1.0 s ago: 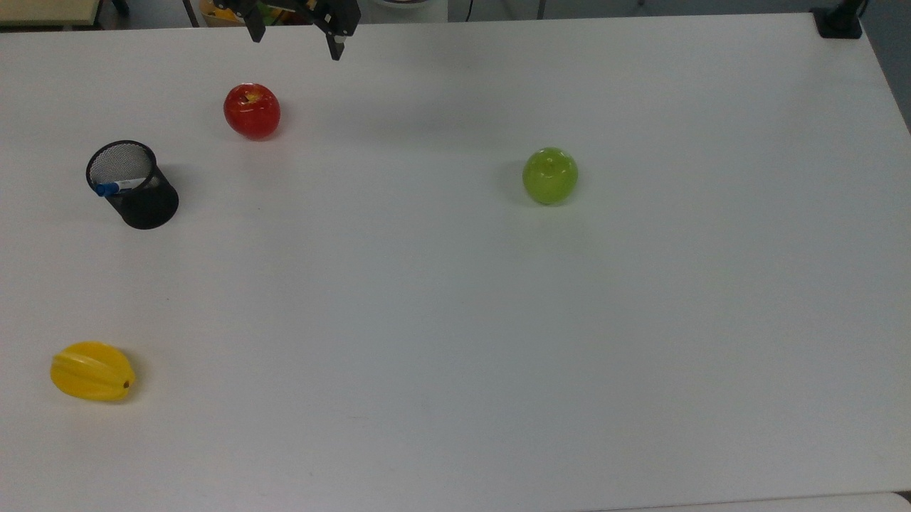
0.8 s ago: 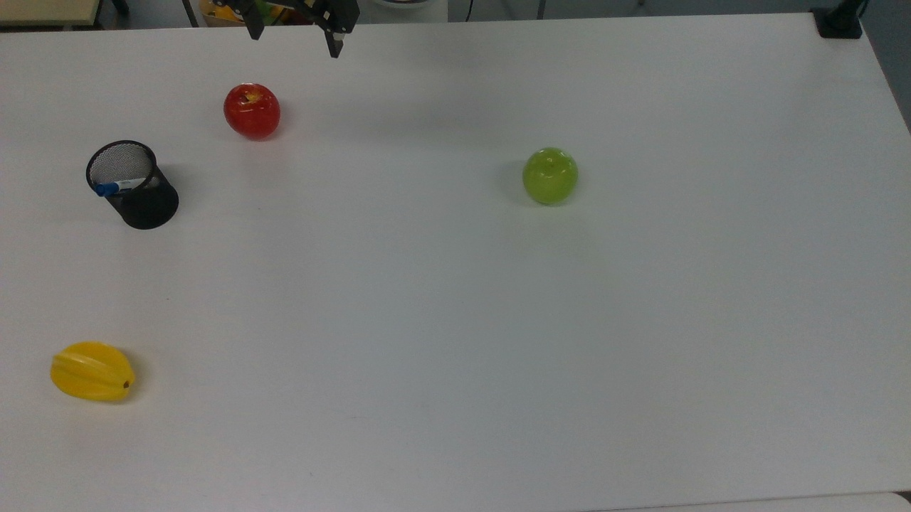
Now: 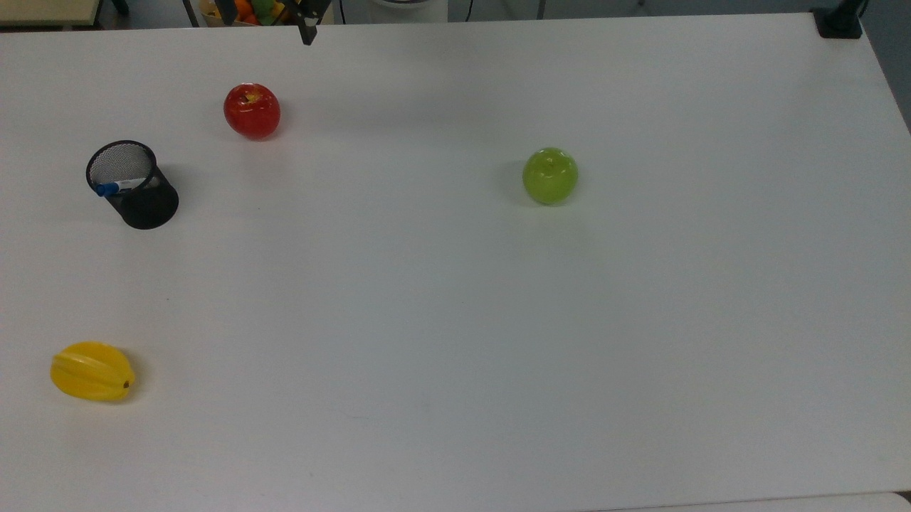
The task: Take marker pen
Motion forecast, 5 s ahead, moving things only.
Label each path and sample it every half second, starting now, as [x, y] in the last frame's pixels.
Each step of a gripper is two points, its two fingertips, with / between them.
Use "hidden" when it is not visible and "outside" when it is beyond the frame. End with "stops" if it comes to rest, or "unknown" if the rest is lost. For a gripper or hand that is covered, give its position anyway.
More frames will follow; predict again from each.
white marker pen with blue cap: [125, 186] [125, 186] [125, 186] [125, 186] [125, 186] [125, 186] [125, 186] [125, 186] [125, 186] [119, 183] [102, 170]
gripper: [234, 23]/[306, 41] [235, 24]/[306, 41] [235, 24]/[307, 41] [169, 55]/[236, 78] [72, 100]/[131, 127] [60, 134]/[114, 155] [79, 168]/[112, 179] [91, 178]/[117, 186] [92, 195]/[118, 202] [96, 199]/[107, 202] [52, 170]/[65, 174]

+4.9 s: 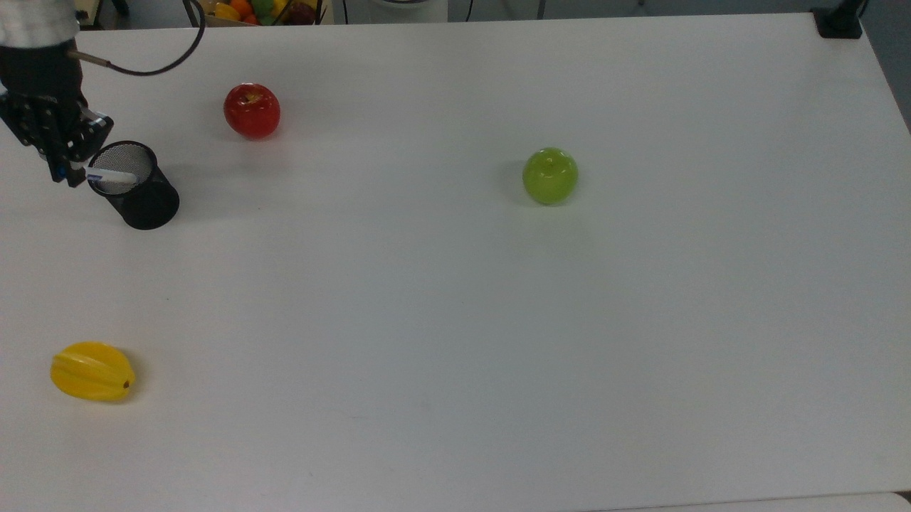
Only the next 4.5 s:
white marker pen with blue cap: [102, 175] [100, 154] [219, 122] [355, 126] [414, 148] [439, 173] [421, 188] [387, 191] [361, 191] [372, 192]
gripper: [67, 184]/[79, 187] [62, 157]/[75, 160] [188, 133]/[201, 135] [342, 149]/[355, 149] [406, 182]/[418, 183] [437, 216]/[448, 216] [431, 224]/[475, 224] [395, 215]/[458, 221] [322, 129]/[392, 143] [247, 56]/[316, 77]

